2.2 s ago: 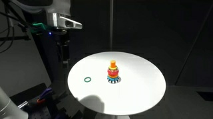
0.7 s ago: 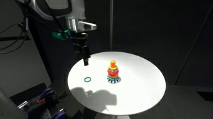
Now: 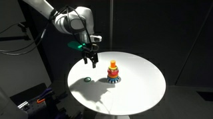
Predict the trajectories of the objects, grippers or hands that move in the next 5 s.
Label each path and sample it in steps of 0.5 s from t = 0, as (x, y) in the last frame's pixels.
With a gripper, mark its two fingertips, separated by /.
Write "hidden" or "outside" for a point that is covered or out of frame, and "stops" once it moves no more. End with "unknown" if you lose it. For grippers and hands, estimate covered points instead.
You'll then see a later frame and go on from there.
gripper: (94, 68)/(87, 64) (93, 69)/(86, 65) (93, 69)/(86, 65) (94, 68)/(86, 65) (92, 69)/(84, 67) (91, 74)/(83, 71) (90, 78)/(82, 75) (92, 79)/(84, 77) stops

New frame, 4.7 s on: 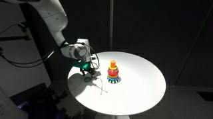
green ring: (88, 79) (88, 79) (88, 79) (88, 79) (92, 72) (96, 65) (103, 61) (108, 60) (110, 60) (113, 60) (113, 61)
gripper: (92, 78)/(85, 76) (92, 79)/(85, 77) (92, 80)/(85, 78) (92, 79)/(87, 77) (96, 74)/(92, 72) (101, 65)/(96, 64) (108, 61)/(103, 60) (114, 59)/(108, 58) (118, 58)/(112, 57) (119, 59)/(114, 58) (117, 60)/(112, 58)

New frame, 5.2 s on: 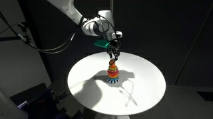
gripper: (117, 60)/(112, 58) (117, 61)/(112, 59) (118, 60)/(111, 58) (118, 59)/(111, 57) (117, 57)/(109, 55) (117, 58)/(109, 55) (118, 60)/(110, 57) (120, 61)/(112, 59) (120, 62)/(112, 60) stops

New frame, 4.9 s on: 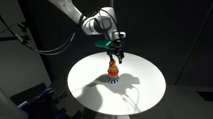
gripper: (120, 63)/(113, 61) (121, 64)/(113, 61) (122, 65)/(114, 62) (123, 65)/(115, 62) (123, 65)/(115, 62) (123, 63)/(115, 60) (118, 61)/(111, 58) (113, 63)/(107, 59) (113, 64)/(107, 60) (113, 65)/(108, 62) (111, 65)/(110, 64)

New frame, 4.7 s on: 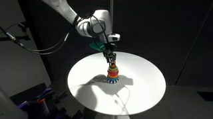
green ring: (112, 64) (113, 64) (114, 63) (114, 63) (113, 61) (113, 60) (114, 61) (115, 62) (115, 61) (112, 61) (111, 60)
gripper: (113, 65)/(109, 63) (111, 65)/(110, 65) (112, 65)/(111, 65) (112, 62)/(111, 61) (111, 61)/(110, 60) (111, 60)/(110, 60) (112, 60)/(111, 60) (113, 61)/(112, 61) (113, 61)/(112, 61) (110, 60)/(109, 60) (110, 59)/(109, 59)

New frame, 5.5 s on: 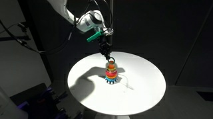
gripper: (110, 59)/(108, 60) (110, 60)/(109, 61) (110, 61)/(109, 61) (111, 61)/(109, 61) (110, 60)/(109, 60) (110, 60)/(108, 60) (111, 58)/(105, 60) (112, 55)/(104, 58) (112, 54)/(105, 56) (112, 54)/(104, 55) (109, 54)/(103, 54)

